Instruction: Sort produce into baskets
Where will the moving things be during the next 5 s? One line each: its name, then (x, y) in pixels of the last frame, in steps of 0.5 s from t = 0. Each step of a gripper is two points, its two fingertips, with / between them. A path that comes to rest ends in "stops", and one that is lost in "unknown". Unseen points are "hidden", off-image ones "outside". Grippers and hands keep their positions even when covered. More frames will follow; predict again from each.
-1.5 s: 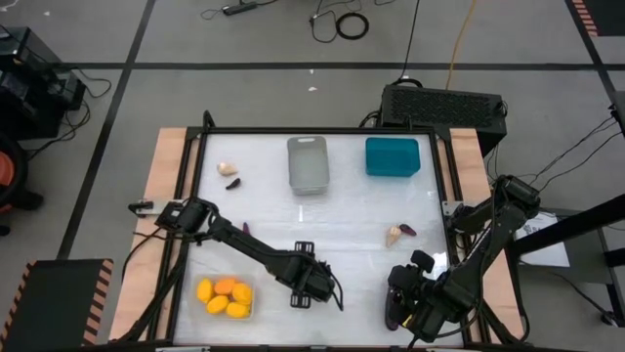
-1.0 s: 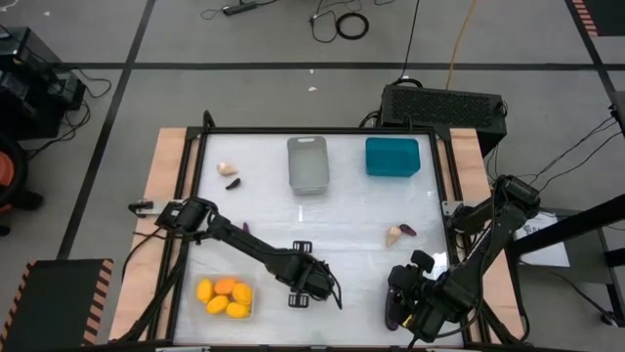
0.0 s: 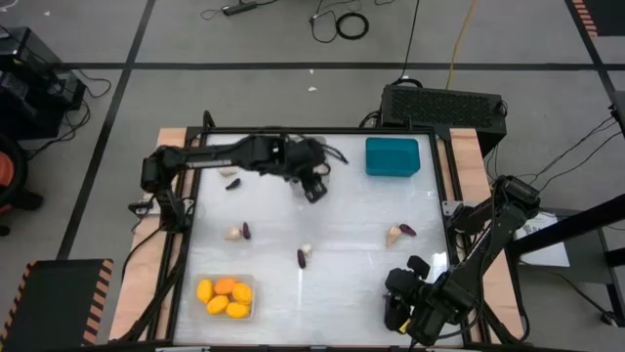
robot's left gripper: (314, 170)/(320, 179) (307, 154)/(316, 162) (299, 151)/(312, 161) (245, 172)/(257, 183) (221, 210)/(234, 220) (226, 229)/(234, 243) (228, 226)/(232, 241) (235, 228)/(238, 243) (233, 230)/(235, 240) (272, 215)/(276, 224) (325, 169)/(331, 174)
robot's right gripper: (384, 296)/(389, 285) (386, 306)/(391, 296) (386, 309)/(391, 299) (380, 308)/(385, 298) (373, 304)/(378, 293) (370, 307)/(375, 297) (370, 309)/(375, 299) (370, 310)/(375, 300) (372, 311)/(377, 300) (374, 308)/(378, 297) (389, 300)/(393, 289)

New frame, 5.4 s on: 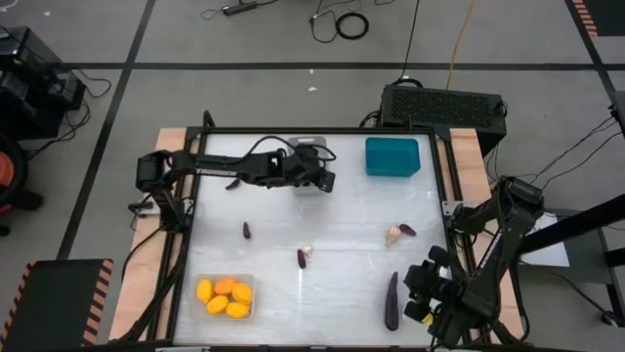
robot's left gripper: (322, 170)/(329, 173) (309, 155)/(316, 159) (304, 153)/(314, 162) (314, 160)/(321, 171) (281, 165)/(289, 177) (277, 177)/(286, 191) (264, 202)/(273, 214) (273, 212)/(282, 224) (278, 218)/(286, 231) (280, 227)/(287, 241) (280, 226)/(287, 241)
robot's right gripper: (404, 279)/(409, 268) (393, 259)/(400, 249) (375, 262)/(383, 255) (390, 248)/(401, 244) (394, 233)/(410, 225) (389, 235)/(402, 227) (389, 236)/(400, 228) (387, 238)/(394, 233) (339, 204)/(346, 198) (312, 169)/(319, 164) (300, 170)/(308, 164)

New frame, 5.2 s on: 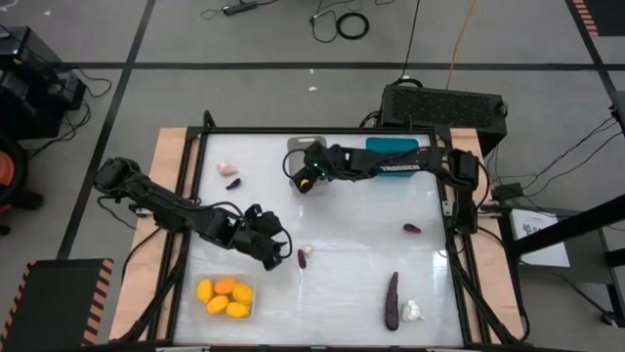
robot's left gripper: (281, 228)/(287, 243) (278, 207)/(287, 219) (241, 173)/(254, 179) (220, 162)/(235, 164) (218, 168)/(232, 169) (217, 170)/(231, 171) (220, 165)/(234, 166) (221, 165)/(235, 167) (225, 169)/(235, 171) (232, 164)/(239, 165) (285, 141)/(291, 142)
robot's right gripper: (301, 171)/(311, 163) (322, 183)/(332, 172) (342, 201)/(350, 186) (355, 227)/(363, 210) (364, 233)/(373, 217) stops

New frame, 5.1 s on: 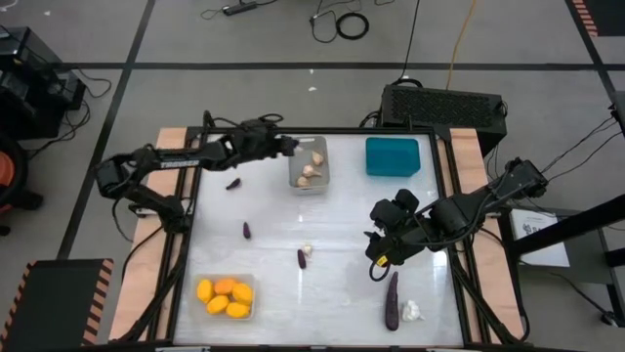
robot's left gripper: (292, 141)/(298, 141) (308, 149)/(314, 151) (312, 143)/(321, 148) (331, 190)/(334, 196) (314, 242)/(319, 255) (308, 241)/(313, 256) (308, 242)/(312, 257) (308, 239)/(312, 252) (310, 243)/(311, 248) (322, 215)/(324, 220) (314, 155)/(317, 158)
robot's right gripper: (365, 232)/(375, 216) (366, 233)/(376, 217) (367, 238)/(377, 222) (367, 239)/(376, 221) (367, 238)/(373, 220) (360, 237)/(366, 218) (360, 237)/(366, 218) (360, 235)/(365, 216) (360, 235)/(365, 216) (366, 232)/(373, 214) (377, 243)/(387, 227)

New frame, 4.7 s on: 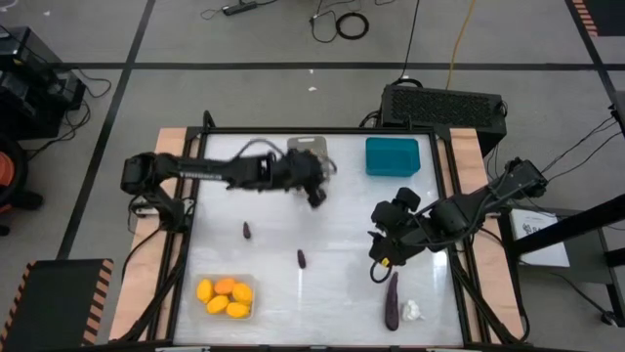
large white garlic bulb: (411, 311) (411, 311) hidden hidden hidden hidden hidden hidden (359, 198) (328, 169) (315, 173)
robot's left gripper: (324, 174)/(327, 179) (310, 147)/(314, 150) (306, 142)/(314, 149) (312, 153)/(319, 162) (317, 161)/(323, 171) (317, 162)/(324, 172) (316, 163)/(323, 173) (314, 161)/(320, 171) (280, 174)/(288, 184) (272, 220)/(279, 230) (271, 226)/(280, 235)
robot's right gripper: (369, 232)/(378, 215) (388, 261)/(398, 245) (409, 304)/(416, 287) (413, 336)/(414, 316) (412, 324)/(416, 304) (411, 323)/(414, 299) (411, 320)/(413, 298) (417, 307)/(418, 292) (369, 219)/(373, 203) (320, 171)/(326, 159) (316, 170)/(324, 155)

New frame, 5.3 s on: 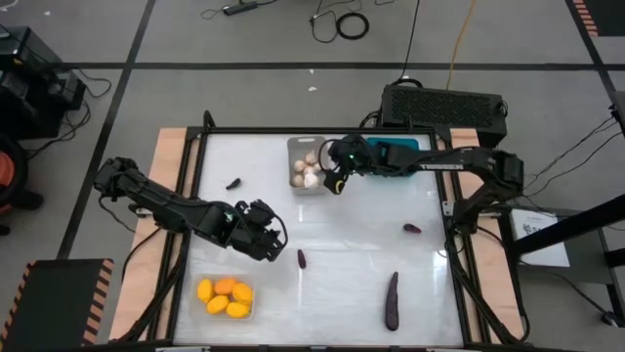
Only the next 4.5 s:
robot's left gripper: (272, 223)/(280, 232) (278, 212)/(285, 224) (300, 209)/(303, 222) (307, 205)/(309, 218) (311, 208)/(313, 221) (320, 202)/(325, 213) (317, 217)/(323, 227) (315, 224)/(320, 234) (308, 227)/(314, 239) (300, 223)/(306, 235)
robot's right gripper: (321, 171)/(330, 154) (349, 201)/(363, 190) (368, 259)/(386, 253) (385, 290)/(406, 288) (383, 292)/(403, 287) (396, 291)/(404, 286) (393, 250)/(396, 247) (386, 190)/(389, 187) (383, 147)/(386, 145) (385, 146)/(387, 142)

